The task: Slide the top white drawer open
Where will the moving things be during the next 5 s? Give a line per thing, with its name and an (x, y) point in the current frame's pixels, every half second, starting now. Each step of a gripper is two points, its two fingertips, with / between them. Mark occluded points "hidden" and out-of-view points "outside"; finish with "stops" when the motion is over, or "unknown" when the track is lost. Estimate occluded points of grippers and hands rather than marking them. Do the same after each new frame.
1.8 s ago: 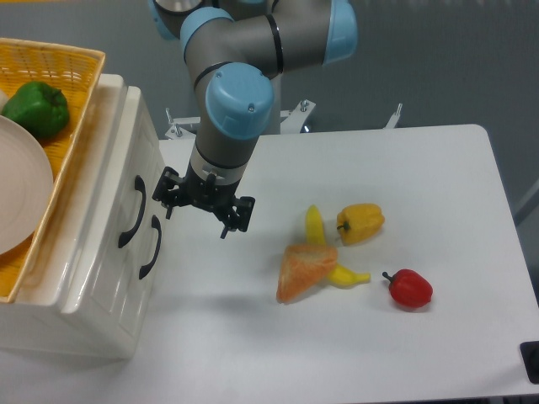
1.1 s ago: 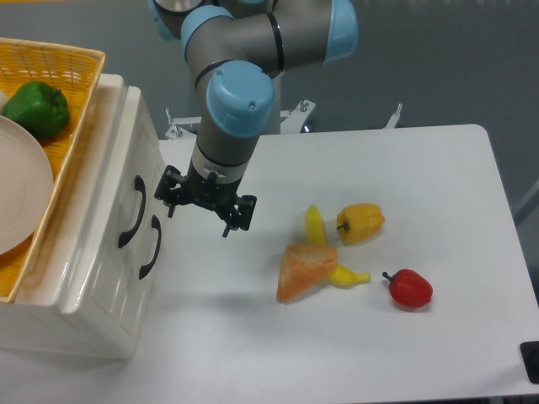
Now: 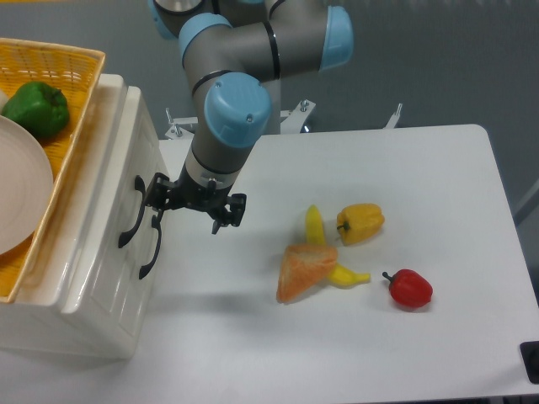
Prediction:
gripper: (209, 229)/(158, 217) (192, 228)/(140, 217) (189, 226)/(137, 215) (183, 222)/(132, 210) (186, 214)/(135, 203) (186, 216)/(134, 205) (183, 218)/(132, 206) (183, 220)/(132, 208) (184, 224)/(133, 212) (185, 227)/(134, 215) (190, 228)/(139, 216)

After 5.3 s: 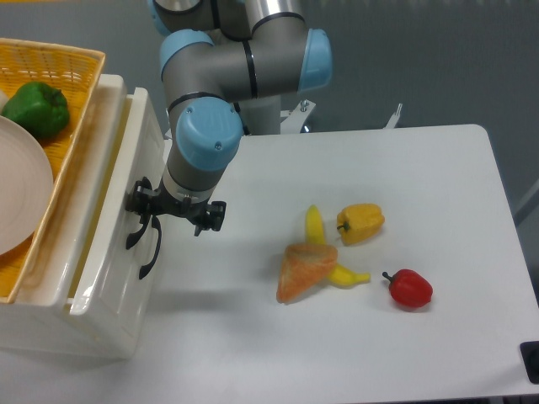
top white drawer: (62, 208) (66, 208) (78, 209) (90, 210) (103, 211) (123, 212) (135, 214) (141, 215) (146, 215) (152, 216) (154, 216)
gripper: (191, 230)/(140, 219) (194, 234)/(143, 221) (203, 235)/(152, 222) (220, 237)/(170, 224) (233, 238)/(183, 226) (255, 237)/(206, 227) (266, 239)/(218, 229) (272, 239)/(224, 230) (277, 239)/(228, 230) (284, 240)/(235, 232) (287, 241)/(238, 233)

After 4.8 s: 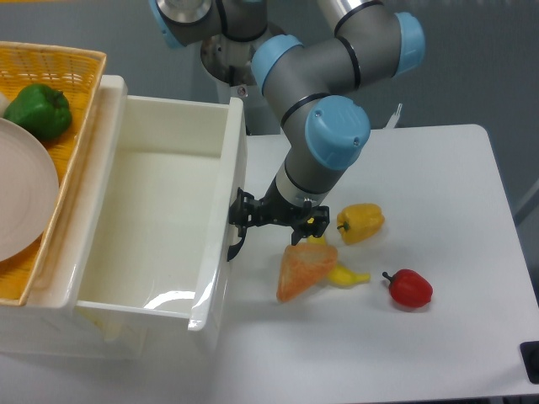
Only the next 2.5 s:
gripper: (288, 241)/(239, 233) (286, 240)/(237, 232) (282, 240)/(234, 231) (285, 238)/(237, 230) (290, 237)/(241, 229) (319, 236)/(270, 223)

